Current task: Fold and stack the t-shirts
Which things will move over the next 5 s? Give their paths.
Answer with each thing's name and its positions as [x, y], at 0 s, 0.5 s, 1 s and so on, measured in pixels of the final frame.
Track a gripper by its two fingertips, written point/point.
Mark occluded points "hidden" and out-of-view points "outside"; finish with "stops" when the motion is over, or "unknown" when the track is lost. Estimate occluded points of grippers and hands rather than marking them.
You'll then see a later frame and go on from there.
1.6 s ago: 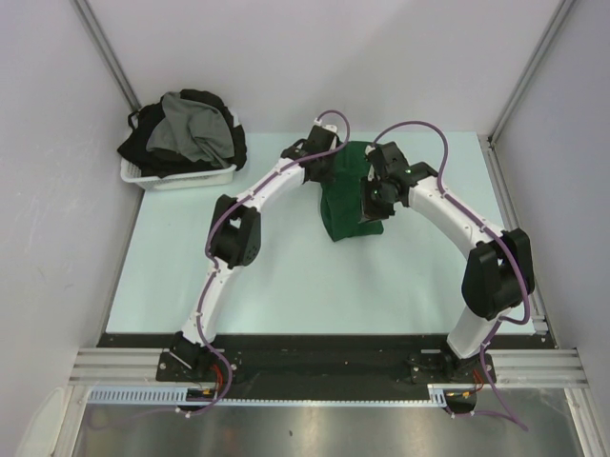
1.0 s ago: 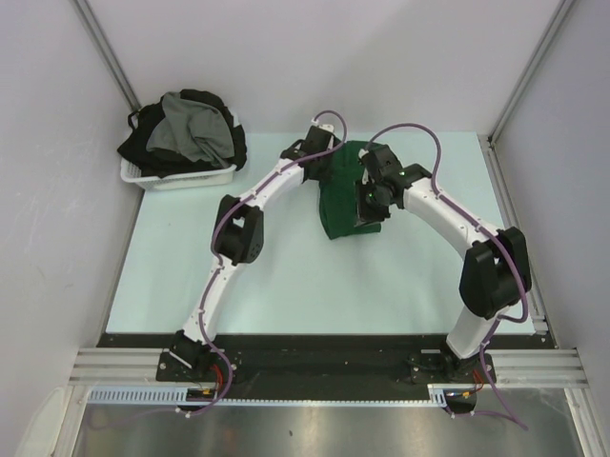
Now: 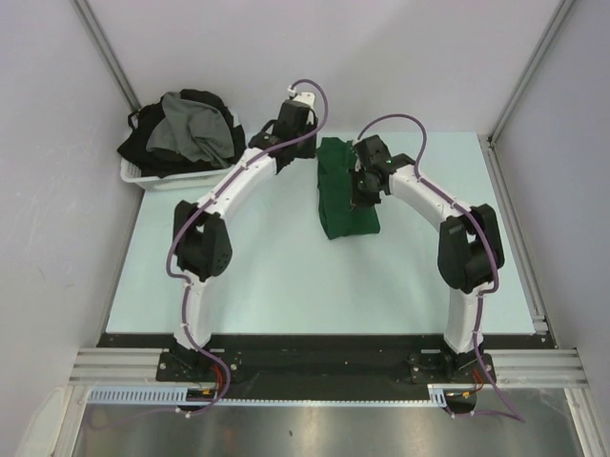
robot's left gripper: [303, 148]/[313, 149] [297, 167]/[307, 168] [294, 167]/[304, 168] [298, 173]/[307, 174] [299, 174]/[309, 176] [297, 205]/[306, 207] [296, 213]/[305, 214] [300, 213]/[309, 214] [300, 216]/[309, 217] [300, 225]/[309, 226] [307, 235]/[315, 236]
robot's right gripper: [351, 209]/[351, 209] [353, 223]/[353, 223] [353, 214]/[353, 214] [361, 198]/[361, 198] [363, 216]/[363, 216] [368, 202]/[376, 203] [375, 233]/[383, 234] [370, 235]/[379, 237] [371, 237]/[380, 239] [376, 234]/[385, 235] [375, 232]/[384, 233]

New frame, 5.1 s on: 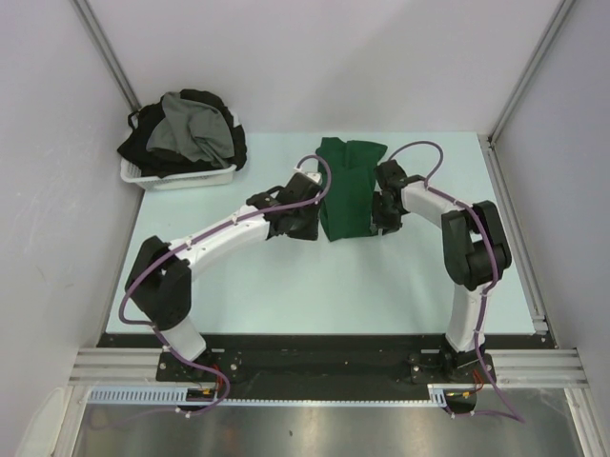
dark green t-shirt: [348, 186] [348, 186] [348, 186] [348, 186] [348, 186] [348, 186] [348, 186] [348, 186] [348, 195] [348, 203] [347, 210]
robot's left gripper: [309, 235]/[317, 236] [315, 239]/[322, 241] [317, 240]/[325, 241] [330, 251]/[337, 251] [332, 241]/[342, 242] [326, 240]/[336, 242] [325, 239]/[335, 241] [329, 239]/[333, 239] [331, 239]/[331, 239] [328, 246]/[328, 246] [330, 261]/[330, 261]
robot's right gripper: [375, 231]/[383, 232] [374, 232]/[378, 232] [375, 232]/[375, 232] [375, 232]/[375, 232] [376, 231]/[376, 231] [376, 231]/[376, 231] [375, 231]/[375, 231] [375, 231]/[375, 231] [376, 232]/[376, 232] [376, 243]/[376, 243] [377, 256]/[377, 256]

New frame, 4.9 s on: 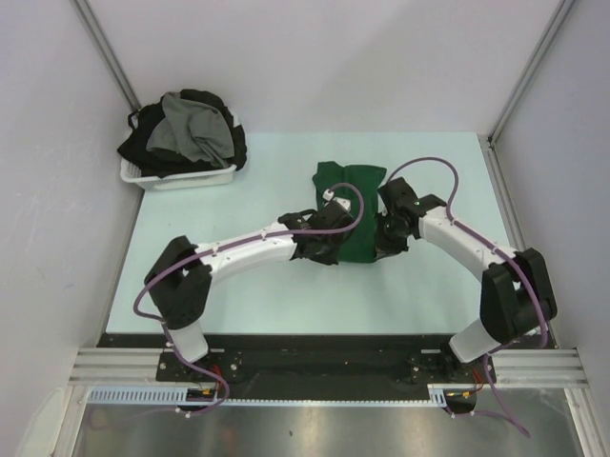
dark green t-shirt: [348, 210] [345, 208] [343, 206] [343, 202] [344, 196] stops
robot's left gripper: [331, 259]/[331, 259] [327, 235]/[327, 235] [315, 196]/[315, 196] [317, 183]/[317, 183] [322, 169]/[322, 169] [324, 171]/[324, 171] [322, 172]/[322, 172] [310, 170]/[315, 170] [298, 179]/[306, 179] [290, 169]/[299, 169] [278, 172]/[287, 172]
robot's right gripper: [377, 256]/[377, 256] [377, 230]/[377, 230] [373, 197]/[373, 197] [373, 184]/[373, 184] [375, 176]/[375, 176] [376, 170]/[376, 170] [371, 168]/[371, 168] [373, 162]/[395, 164] [375, 165]/[403, 168] [379, 152]/[379, 152] [353, 176]/[353, 176]

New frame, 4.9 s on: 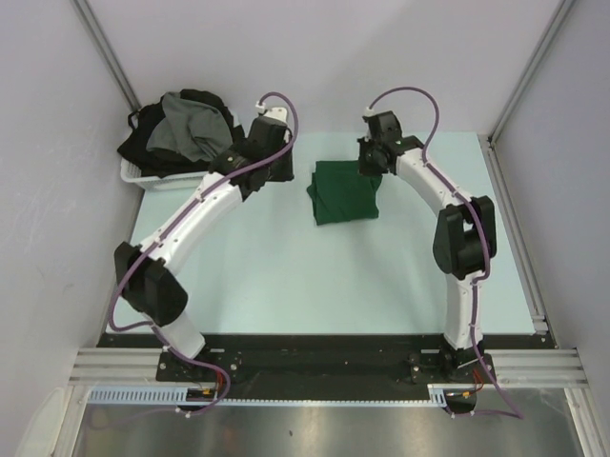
dark green t-shirt: [344, 192] [344, 192] [344, 192] [356, 210] [369, 230] [383, 248] [401, 253] [416, 256] stops
robot's left gripper: [281, 169]/[290, 169] [290, 186]/[300, 187] [287, 185]/[298, 186] [292, 178]/[302, 179] [300, 177]/[310, 179] [303, 176]/[313, 178] [306, 178]/[316, 179] [306, 176]/[316, 178] stops
robot's right gripper: [360, 174]/[360, 174] [344, 187]/[344, 187] [346, 197]/[346, 197] [346, 200]/[346, 200] [360, 219]/[360, 219] [392, 254]/[392, 254] [437, 259]/[437, 259] [446, 264]/[446, 264] [436, 223]/[436, 223] [418, 239]/[418, 239] [413, 269]/[413, 269]

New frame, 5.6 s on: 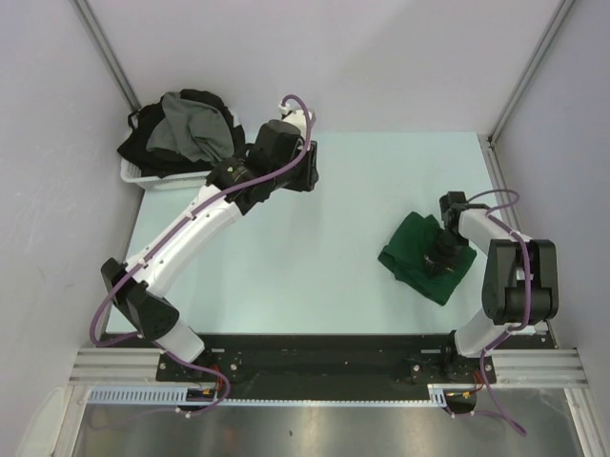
dark green t-shirt: [427, 257] [449, 259] [458, 259] [462, 259] [464, 259] [464, 259] [464, 259] [465, 259] [468, 259] [478, 259] [481, 259]
robot's right gripper: [430, 275]/[430, 275] [455, 276]/[455, 276] [478, 275]/[478, 275] [486, 270]/[486, 270] [475, 243]/[475, 243] [460, 263]/[460, 263] [461, 265]/[461, 265] [463, 266]/[463, 266] [467, 266]/[467, 266] [482, 267]/[482, 267] [483, 266]/[483, 266]

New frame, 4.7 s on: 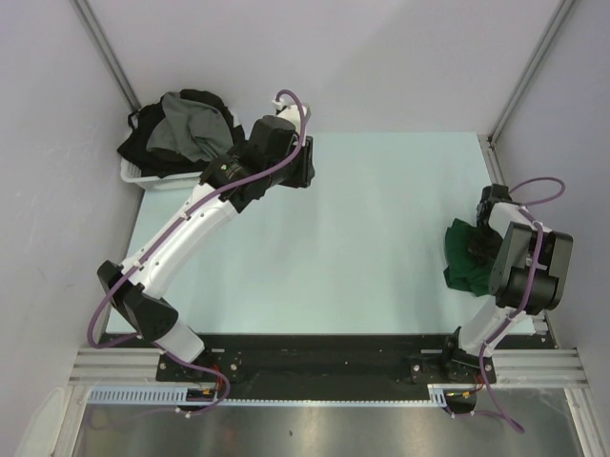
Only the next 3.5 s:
robot's left gripper: [301, 170]/[313, 172] [302, 170]/[313, 172] [304, 172]/[315, 174] [304, 177]/[315, 180] [309, 176]/[320, 178] [289, 162]/[312, 166] [261, 146]/[299, 148] [245, 154]/[284, 155]
robot's right gripper: [484, 266]/[484, 266] [484, 266]/[484, 266] [477, 257]/[489, 261] [443, 200]/[459, 204] [382, 170]/[407, 172] [370, 160]/[402, 161] [374, 169]/[407, 168] [368, 164]/[402, 161]

